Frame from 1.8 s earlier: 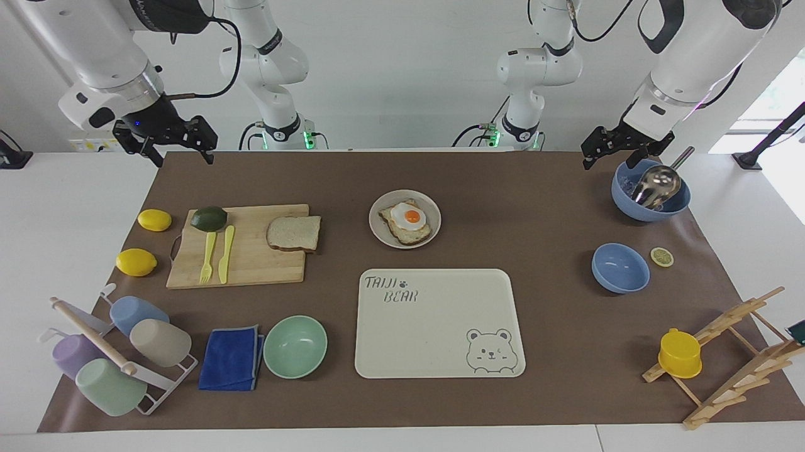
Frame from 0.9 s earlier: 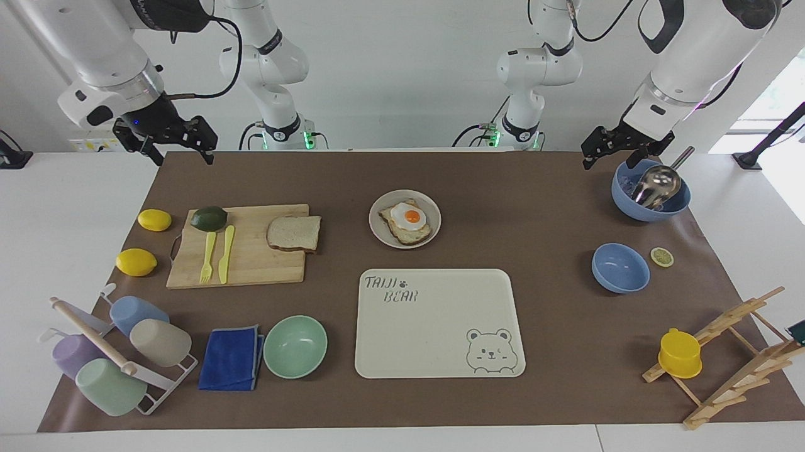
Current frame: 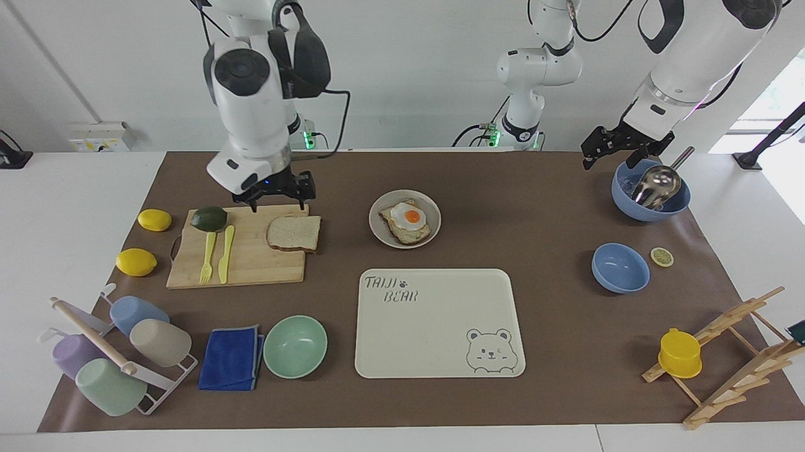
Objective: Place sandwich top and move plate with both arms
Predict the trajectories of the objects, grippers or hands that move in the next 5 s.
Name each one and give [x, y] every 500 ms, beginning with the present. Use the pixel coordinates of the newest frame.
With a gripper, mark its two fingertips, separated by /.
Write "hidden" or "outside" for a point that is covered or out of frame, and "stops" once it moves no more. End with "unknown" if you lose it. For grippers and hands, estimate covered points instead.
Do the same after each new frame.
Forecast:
plain bread slice: [293, 232] [293, 232] [293, 232] [293, 232] [293, 233] [300, 231] [333, 222] [388, 213] [402, 214] stops
robot's right gripper: [257, 209]/[300, 207] [291, 229]/[327, 234] [300, 231]/[332, 235] [294, 234]/[322, 237] [298, 235]/[319, 237] [317, 231]/[318, 231] [353, 212]/[355, 212] [411, 205]/[412, 205] [421, 208]/[422, 208] [422, 209]/[435, 210] [353, 219]/[392, 221]

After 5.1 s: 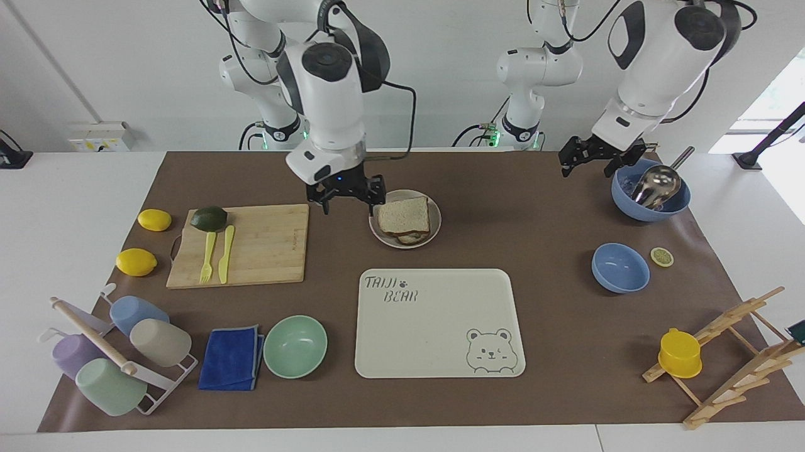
plain bread slice: [404, 217] [404, 217] [404, 217] [404, 217] [404, 217] [404, 217] [408, 224] [426, 248] [442, 297] [445, 316] [443, 320]
round beige plate: [405, 218] [405, 218] [405, 218] [405, 218] [405, 218] [406, 218] [412, 224] [432, 246] [447, 292] [450, 314] [448, 318]
bread slice with fried egg: [405, 221] [405, 221] [405, 221] [405, 221] [405, 221] [406, 222] [411, 228] [429, 251] [444, 298] [447, 318] [445, 321]
robot's left gripper: [567, 173]/[606, 173] [485, 192]/[519, 191] [443, 211]/[472, 210] [433, 213]/[454, 213] [433, 214]/[447, 214] [436, 216]/[438, 216] [437, 216]/[439, 216] [468, 237]/[469, 237] [482, 282]/[484, 281] [484, 301]/[485, 301] [478, 304]/[495, 300]
robot's right gripper: [328, 211]/[370, 213] [236, 171]/[281, 173] [203, 173]/[248, 175] [203, 170]/[247, 171] [198, 166]/[243, 167] [181, 166]/[225, 168] [178, 166]/[223, 168] [165, 165]/[210, 168] stops

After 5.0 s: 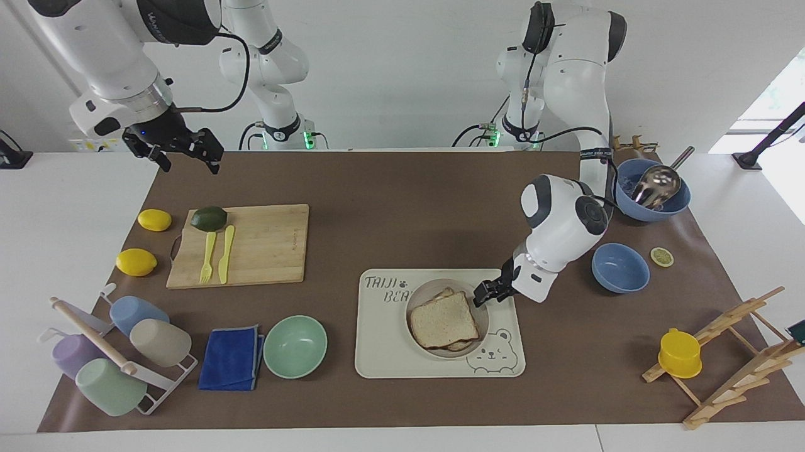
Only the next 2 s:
robot's left gripper: [478, 304]/[498, 300] [531, 289]/[559, 280] [570, 250]/[604, 241] [598, 169]/[636, 164] [584, 165]/[622, 162]

